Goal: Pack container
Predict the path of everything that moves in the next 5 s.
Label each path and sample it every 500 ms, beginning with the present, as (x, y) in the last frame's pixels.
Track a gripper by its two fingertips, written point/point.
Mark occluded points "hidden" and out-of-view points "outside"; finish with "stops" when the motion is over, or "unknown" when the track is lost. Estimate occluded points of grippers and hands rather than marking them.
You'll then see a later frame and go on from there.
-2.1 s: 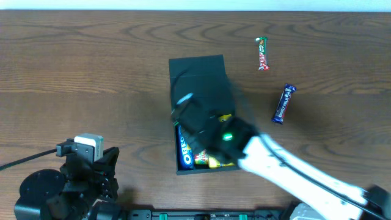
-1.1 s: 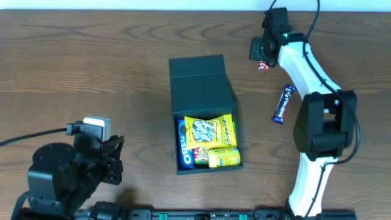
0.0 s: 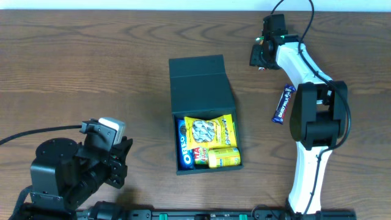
green and red candy bar: (263, 53) (263, 54) (264, 51) (267, 39) (281, 26) (252, 61) (197, 121) (184, 137) hidden (181, 145) (181, 145)
robot's left gripper: (127, 140)/(131, 141) (128, 140)/(131, 141) (128, 140)/(132, 142) (128, 140)/(132, 141) (130, 144)/(132, 145) (134, 147)/(136, 147) stops
robot's right gripper: (254, 60)/(268, 62) (256, 64)/(265, 66) (259, 67)/(263, 68) (265, 49)/(270, 50) (270, 29)/(275, 29) (244, 98)/(249, 97) (191, 147)/(195, 146) (186, 155)/(190, 155) (175, 156)/(195, 154) (206, 115)/(231, 115) (276, 95)/(298, 106)

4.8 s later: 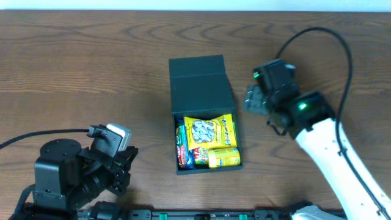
blue Dairy Milk bar: hidden (283, 104) (283, 104) (283, 103) (281, 103) (278, 99) (268, 80) (246, 85) (216, 105) (205, 117) hidden
robot's right gripper: (255, 95)/(280, 103) (272, 105)/(292, 115) (270, 110)/(285, 118) (269, 110)/(284, 118) (270, 114)/(278, 118) (271, 117)/(277, 120) (270, 96)/(277, 97) (236, 121)/(240, 115) (226, 127)/(228, 120) (223, 124)/(223, 117) (222, 127)/(221, 98)

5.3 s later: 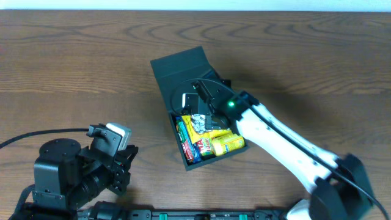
green and red candy bar: (185, 141) (185, 141) (185, 141) (185, 141) (185, 141) (185, 141) (185, 141) (177, 137) (173, 135) stops
robot's left gripper: (135, 148)/(136, 149) (135, 148)/(136, 149) (135, 149)/(136, 150) (135, 149)/(136, 150) (134, 147)/(134, 147) (149, 138)/(150, 138) (165, 133)/(166, 133) (169, 125)/(169, 125) (167, 123)/(167, 123) (164, 115)/(165, 115) (153, 91)/(154, 91)
robot's right gripper: (213, 116)/(215, 86) (196, 107)/(196, 107) (193, 110)/(193, 110) (191, 116)/(191, 116) (211, 91)/(211, 91) (252, 103)/(252, 103) (246, 130)/(246, 130) (233, 140)/(233, 140) (227, 146)/(227, 146) (237, 127)/(237, 127) (243, 94)/(243, 94)

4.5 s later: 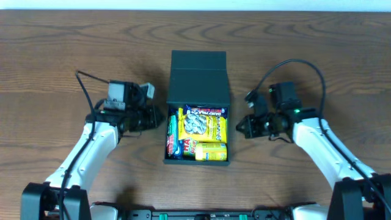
dark green box with hinged lid: (198, 109) (198, 109) (198, 109) (198, 109) (197, 105) (197, 100) (198, 105) (198, 119) (197, 133) stops
robot's left gripper: (164, 115)/(165, 115) (153, 91)/(154, 91) (154, 85)/(154, 85) (168, 90)/(168, 89) (170, 87)/(170, 86) (169, 79)/(169, 78) (166, 73)/(167, 73) (158, 96)/(159, 96) (138, 147)/(138, 148) (131, 177)/(150, 188) (127, 182)/(155, 196)
robot's right gripper: (237, 127)/(237, 127) (243, 94)/(243, 94) (238, 88)/(238, 88) (227, 93)/(227, 93) (221, 85)/(221, 85) (220, 80)/(220, 80) (226, 75)/(226, 75) (241, 101)/(241, 101) (265, 140)/(265, 140) (257, 185)/(273, 176) (253, 185)/(277, 176)

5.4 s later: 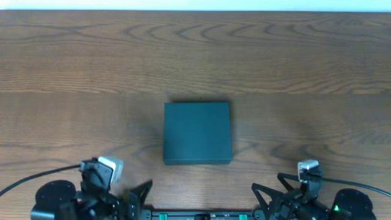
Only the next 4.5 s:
robot's left gripper: (121, 168)/(151, 183) (122, 135)/(152, 151) (125, 132)/(153, 144) stops
robot's right gripper: (254, 185)/(277, 176) (254, 184)/(277, 176) (254, 184)/(277, 176) (254, 184)/(277, 176) (256, 182)/(281, 174) (264, 167)/(294, 154) (250, 165)/(278, 151) (247, 167)/(273, 152) stops

